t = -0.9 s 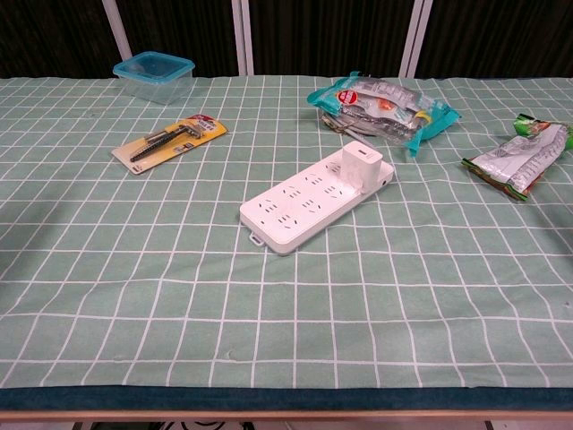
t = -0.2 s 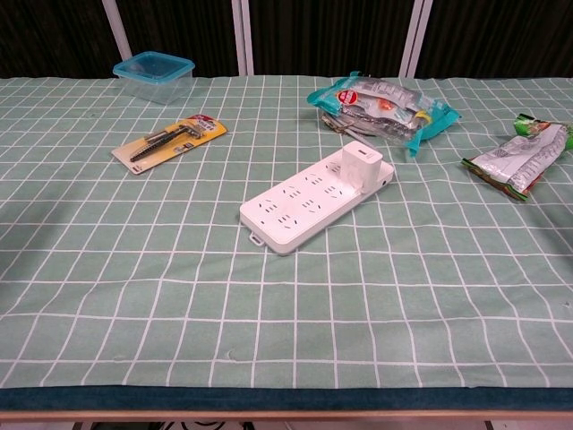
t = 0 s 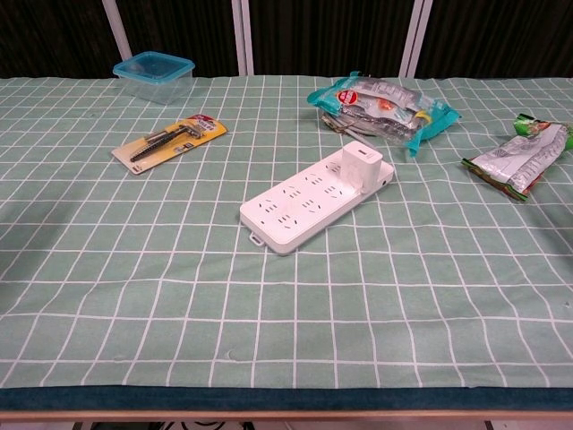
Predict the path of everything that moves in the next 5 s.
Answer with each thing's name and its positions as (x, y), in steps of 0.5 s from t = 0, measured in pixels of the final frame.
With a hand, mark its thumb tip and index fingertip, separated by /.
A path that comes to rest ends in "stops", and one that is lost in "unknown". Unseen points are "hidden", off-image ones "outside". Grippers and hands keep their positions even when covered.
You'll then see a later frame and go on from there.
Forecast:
left robot hand: outside (0, 166)/(15, 84) (138, 194)/(196, 150) (212, 220)/(261, 188) (238, 236)/(283, 210) (252, 239)/(295, 212) (261, 243)/(304, 216) (263, 246)/(306, 218) stops
right robot hand: outside outside outside (571, 130)/(533, 25) (484, 156)/(423, 41) (446, 164)/(383, 59) (410, 173)/(346, 76) (386, 181)/(328, 101) (383, 189)/(340, 135) (384, 195)/(348, 149) (378, 197)/(347, 156)

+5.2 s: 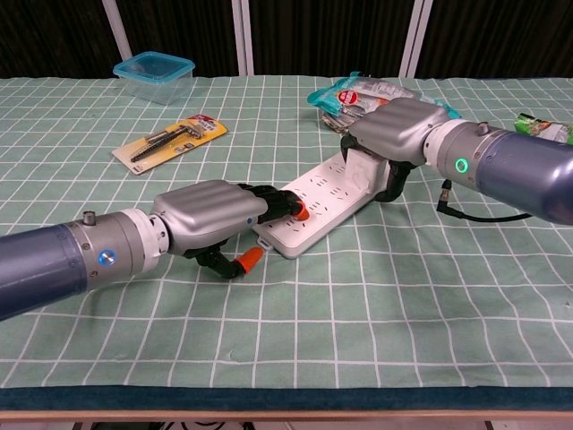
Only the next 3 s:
white charger plug: (366, 169) (367, 169) (366, 163) (368, 133) (409, 87) (479, 127) (481, 167)
left robot hand: (262, 249)/(307, 218) (264, 251)/(308, 218) (264, 252)/(309, 220) (260, 246)/(305, 214) (241, 194)/(283, 163) (126, 131)/(165, 80) (23, 138)/(57, 64)
right robot hand: (375, 198)/(346, 159) (374, 195)/(346, 159) (375, 187)/(345, 152) (376, 160)/(346, 121) (413, 118)/(385, 73) (497, 158)/(464, 97) (522, 196)/(475, 109)

